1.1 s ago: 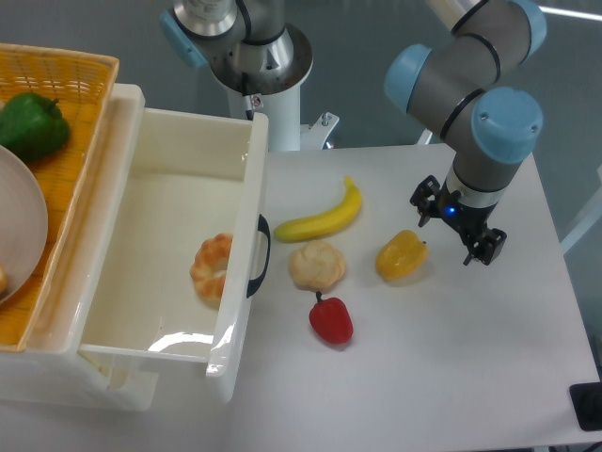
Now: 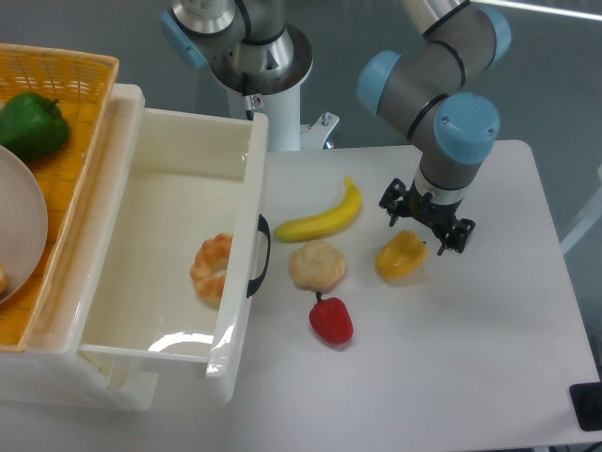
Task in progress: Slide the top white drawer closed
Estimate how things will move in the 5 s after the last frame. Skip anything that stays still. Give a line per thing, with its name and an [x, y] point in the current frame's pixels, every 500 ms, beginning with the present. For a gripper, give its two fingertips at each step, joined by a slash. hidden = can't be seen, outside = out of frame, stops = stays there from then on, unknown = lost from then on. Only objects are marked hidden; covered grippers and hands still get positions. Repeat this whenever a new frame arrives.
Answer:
white drawer with black handle: [173, 244] [173, 244] [173, 244] [173, 244] [173, 244] [171, 243] [160, 241] [147, 239] [130, 237] [107, 235] [80, 233]
orange braided bread ring: [216, 269] [216, 269] [216, 269] [216, 269] [216, 269] [214, 269] [206, 266] [195, 264] [178, 262] [156, 260] [132, 258]
gripper: [440, 249]/[395, 223] [409, 264]/[359, 248] [350, 284]/[334, 280] [308, 284]/[308, 284] [288, 267]/[288, 267] [269, 262]/[269, 262] [263, 257]/[263, 257] [250, 254]/[250, 254] [232, 254]/[232, 254] [209, 253]/[209, 253] [184, 251]/[184, 251]

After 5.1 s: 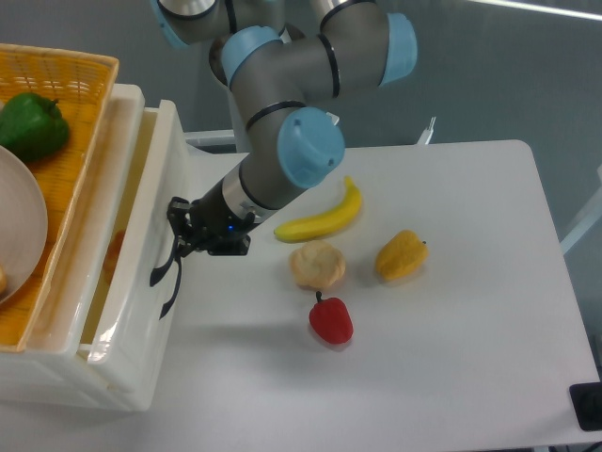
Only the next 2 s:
white drawer with black handle: [77, 233] [68, 232] [59, 231] stops
gripper: [181, 251]/[181, 251] [160, 249]/[160, 249] [201, 261]/[165, 244] [327, 279]/[271, 262] [447, 250]/[392, 232]

